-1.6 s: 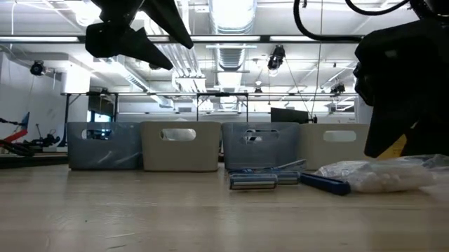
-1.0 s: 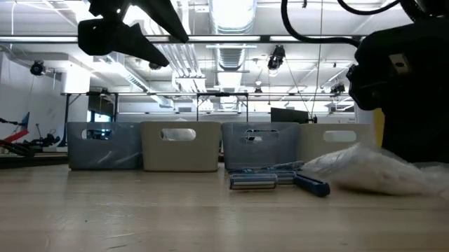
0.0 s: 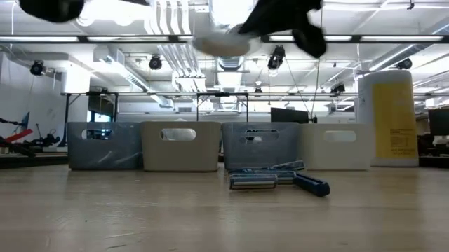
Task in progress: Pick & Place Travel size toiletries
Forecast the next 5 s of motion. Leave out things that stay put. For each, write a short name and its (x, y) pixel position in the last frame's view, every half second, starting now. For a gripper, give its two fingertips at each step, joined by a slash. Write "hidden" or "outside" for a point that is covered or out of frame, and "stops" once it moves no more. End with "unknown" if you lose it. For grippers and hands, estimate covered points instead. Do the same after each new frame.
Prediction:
clear plastic bag of white toiletries: (226, 43) (208, 58) (190, 74) (193, 70) (203, 61) (202, 60) (203, 67) (202, 68) (201, 64) (199, 61) (198, 66)
robot's left gripper: (146, 4)/outside outside (115, 2)/outside (131, 2)/outside (148, 27)/(157, 10) (172, 47)/(175, 26) (181, 58)/(180, 34) (189, 75)/(192, 54) (187, 80)/(187, 58) (193, 63)/(191, 39) (193, 65)/(191, 42)
robot's right gripper: (241, 39)/(241, 39) (217, 80)/(217, 80) (194, 95)/(194, 95) (217, 65)/(218, 65) (216, 54)/(216, 55) (217, 54)/(217, 54) (220, 62)/(220, 62) (213, 63)/(213, 63) (210, 60)/(210, 60) (213, 64)/(213, 65) (209, 61)/(209, 62)

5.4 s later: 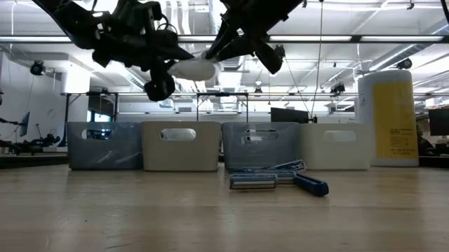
clear plastic bag of white toiletries: (194, 68) (193, 99) (186, 118) (180, 137) (181, 117) (182, 118) (181, 130) (180, 146) stops
blue disposable razor: (253, 180) (253, 180) (253, 180) (253, 180) (253, 180) (253, 180) (253, 180) (253, 180) (253, 180) (253, 180) (240, 180)
robot's left gripper: (191, 67)/(190, 59) (189, 89)/(189, 87) (185, 112)/(186, 110) (178, 130)/(180, 126) (172, 109)/(179, 98) (180, 105)/(183, 95) (196, 85)/(196, 85) (192, 89)/(192, 88) (163, 72)/(163, 68) (153, 60)/(152, 57) (137, 71)/(135, 66)
robot's right gripper: (208, 61)/(209, 62) (212, 44)/(228, 62) (230, 48)/(252, 66) (232, 57)/(251, 74) (239, 66)/(262, 84) (237, 66)/(264, 86) (244, 76)/(269, 93) (254, 81)/(284, 99) (272, 102)/(313, 121) (278, 147)/(348, 172) (291, 173)/(354, 176)

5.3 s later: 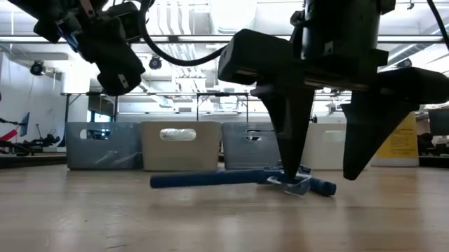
blue disposable razor: (302, 182) (302, 182) (302, 182) (302, 182) (302, 182) (302, 182) (294, 145) (254, 62) (225, 10) (220, 2) (218, 0)
blue disposable razor: (272, 172) (272, 172) (272, 172) (272, 172) (271, 172) (232, 173) (224, 174) stops
blue disposable razor: (232, 181) (201, 187) (193, 189) stops
robot's left gripper: (142, 68)/(140, 63) (143, 69)/(142, 65) (145, 70)/(144, 66) (147, 72)/(146, 68) (144, 53)/(143, 47) (143, 7)/(141, 1) (146, 4)/outside (162, 39)/(163, 22) (191, 13)/outside (209, 14)/outside (215, 10)/outside
robot's right gripper: (294, 178)/(348, 180) (282, 170)/(327, 176) (274, 165)/(334, 173) (284, 191)/(326, 190) (309, 198)/(334, 197) (322, 199)/(323, 199) (321, 167)/(324, 167) (256, 59)/(259, 60) (214, 11)/(216, 13) (210, 5)/(212, 7) (210, 4)/(211, 6)

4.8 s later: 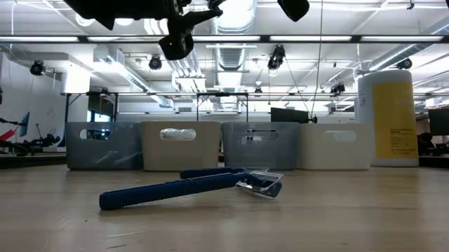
blue disposable razor: (218, 1) (223, 5) (247, 40) (248, 108) (257, 141) hidden hidden hidden hidden hidden hidden
blue disposable razor: (225, 174) (225, 174) (225, 174) (225, 174) (225, 174) (225, 174) (225, 174) (225, 174) (225, 174) (227, 162) (241, 102)
blue disposable razor: (192, 189) (192, 189) (192, 189) (192, 189) (192, 189) (192, 189) (192, 189) (192, 189) (192, 189) (190, 189) (181, 190)
robot's left gripper: (216, 12)/outside (214, 11)/outside (193, 49)/(194, 31) (175, 32)/(174, 13) (171, 26)/(170, 8) (154, 52)/(154, 35) (138, 52)/(137, 34) (123, 34)/(118, 11) (132, 20)/outside (130, 22)/outside (107, 15)/outside
robot's right gripper: (210, 4)/(211, 7) (210, 5)/(212, 7) (249, 45)/(251, 47) (251, 112)/(253, 113) (252, 130)/(262, 135) (233, 97)/(252, 109) (236, 111)/(260, 127) (212, 159)/(239, 162) (223, 187)/(237, 185) (238, 184)/(239, 184) (236, 103)/(240, 104)

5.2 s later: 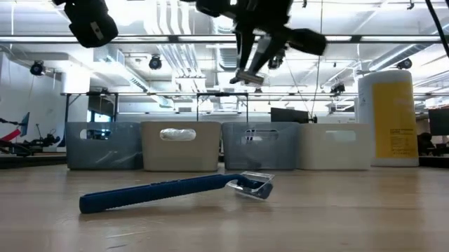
blue disposable razor: (247, 78) (252, 109) (257, 142) hidden hidden hidden hidden hidden hidden hidden hidden
blue disposable razor: (177, 190) (177, 190) (177, 190) (177, 190) (177, 190) (177, 190) (177, 190) (177, 190) (179, 190) (190, 171) (210, 109)
robot's left gripper: (107, 9)/outside (111, 12)/outside (121, 23)/(117, 3) (124, 29)/(122, 10) (130, 37)/(130, 21) (129, 38)/(129, 22) (130, 38)/(129, 23) (129, 38)/(128, 21) stops
robot's right gripper: (241, 82)/(244, 83) (248, 111)/(250, 111) (253, 138)/(258, 139) (244, 130)/(262, 132) (238, 99)/(244, 108) (222, 100)/(210, 108) (223, 137)/(200, 140) (224, 181)/(205, 170) (217, 205)/(205, 191) (200, 184)/(202, 184) (208, 96)/(211, 98)

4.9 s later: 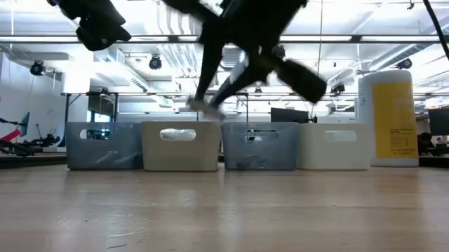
blue disposable razor: (204, 109) (236, 109) (255, 110) hidden hidden hidden hidden hidden hidden hidden hidden
robot's left gripper: (129, 36)/(125, 21) (119, 34)/(114, 19) (110, 33)/(104, 18) (111, 34)/(107, 19) (113, 38)/(109, 24) (115, 41)/(111, 28) (116, 42)/(112, 30) (100, 31)/(93, 13) (84, 9)/outside (84, 17)/outside (84, 16)/outside
robot's right gripper: (198, 112)/(201, 113) (240, 74)/(242, 75) (255, 125)/(259, 126) (243, 129)/(263, 132) (213, 90)/(237, 99) (192, 52)/(220, 69) (188, 41)/(217, 61) (151, 17)/(173, 56) outside/(190, 40) outside/(255, 26) (310, 3)/(300, 39)

